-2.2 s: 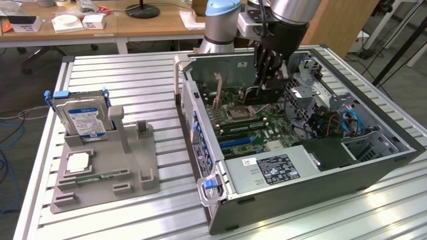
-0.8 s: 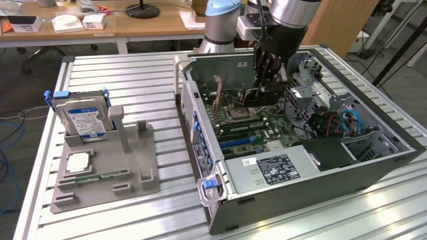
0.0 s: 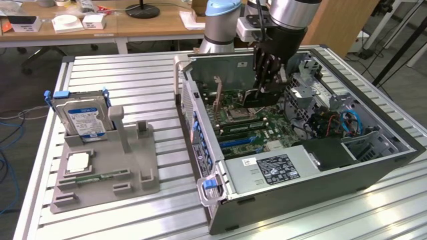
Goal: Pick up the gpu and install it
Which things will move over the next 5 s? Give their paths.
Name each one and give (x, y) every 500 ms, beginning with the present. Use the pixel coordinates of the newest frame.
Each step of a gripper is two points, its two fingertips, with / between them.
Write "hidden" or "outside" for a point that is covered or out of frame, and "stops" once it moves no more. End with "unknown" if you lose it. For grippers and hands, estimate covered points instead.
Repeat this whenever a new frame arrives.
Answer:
graphics card: (246, 99) (246, 99) (246, 99) (246, 100) (246, 100) (247, 101) (247, 101) (247, 102) (248, 104) (248, 106) (249, 108)
gripper: (257, 93)/(259, 97) (256, 93)/(259, 98) (256, 93)/(259, 98) (256, 94)/(259, 98) (256, 94)/(259, 98) (256, 94)/(259, 99) (257, 95)/(259, 100) (257, 97)/(260, 102) (258, 99)/(261, 104) (259, 100)/(261, 105) (259, 103)/(262, 108)

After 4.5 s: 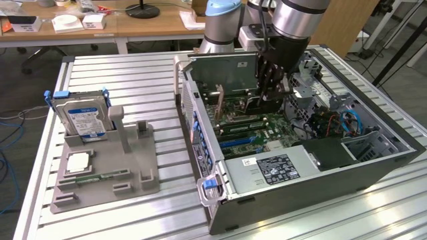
graphics card: (248, 106) (249, 108) (249, 110) (249, 113) (249, 114) (249, 116) (248, 117) (248, 118) (248, 119) (246, 120) (245, 122)
gripper: (259, 100)/(261, 105) (259, 103)/(262, 108) (260, 105)/(262, 110) (259, 108)/(262, 113) (259, 109)/(261, 114) (259, 109)/(261, 114) (259, 109)/(261, 115) (258, 111)/(261, 116) (257, 112)/(260, 118) (256, 114)/(258, 119) (255, 115)/(258, 121)

